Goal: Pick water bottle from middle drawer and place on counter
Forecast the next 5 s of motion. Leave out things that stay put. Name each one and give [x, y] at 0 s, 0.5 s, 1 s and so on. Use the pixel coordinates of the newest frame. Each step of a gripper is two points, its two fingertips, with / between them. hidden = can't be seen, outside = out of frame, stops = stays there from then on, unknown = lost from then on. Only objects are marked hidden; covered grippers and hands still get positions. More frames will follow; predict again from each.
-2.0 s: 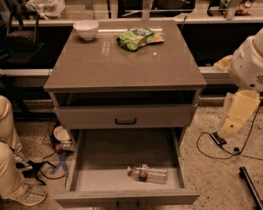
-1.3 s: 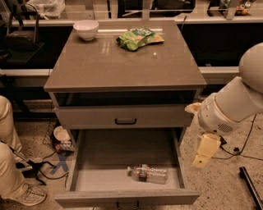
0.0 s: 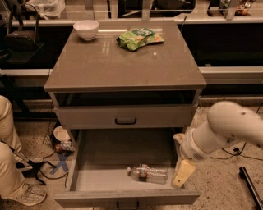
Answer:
robot gripper with yellow fingers: [174, 186]/[174, 137] [168, 187]/[170, 141] [160, 183]/[165, 140] [153, 176]/[159, 137] [149, 175]/[155, 139] [148, 177]/[153, 141] [148, 181]/[151, 145] [148, 182]/[150, 149] [148, 180]/[149, 155] [148, 178]/[149, 160] [148, 176]/[149, 162]

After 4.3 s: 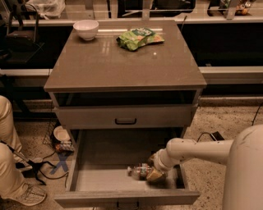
clear plastic water bottle: [148, 172] [149, 171] [150, 170] [157, 163] [164, 156] [168, 151] [171, 143] [172, 123] [170, 103] [167, 98] [169, 89]
robot gripper with yellow fingers: [148, 179]/[149, 159] [148, 177]/[149, 161] [150, 176]/[150, 161] [158, 170]/[158, 154] [166, 164]/[166, 148] [171, 158]/[171, 141] [174, 151]/[173, 134] [175, 132]/[175, 114] [173, 112]/[173, 94] [170, 107]/[171, 88] [173, 98]/[173, 78]

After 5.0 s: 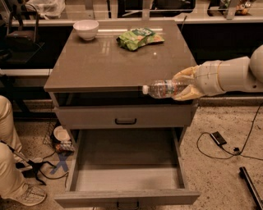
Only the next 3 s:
clear plastic water bottle: [169, 89] [169, 74] [164, 67] [157, 62] [150, 58] [147, 55] [148, 58]
robot gripper with yellow fingers: [173, 98]/[173, 78] [174, 83]/[172, 63] [168, 75]/[166, 56] [160, 70]/[158, 52] [151, 66]/[150, 48] [150, 65]/[148, 39] [155, 75]/[151, 26]

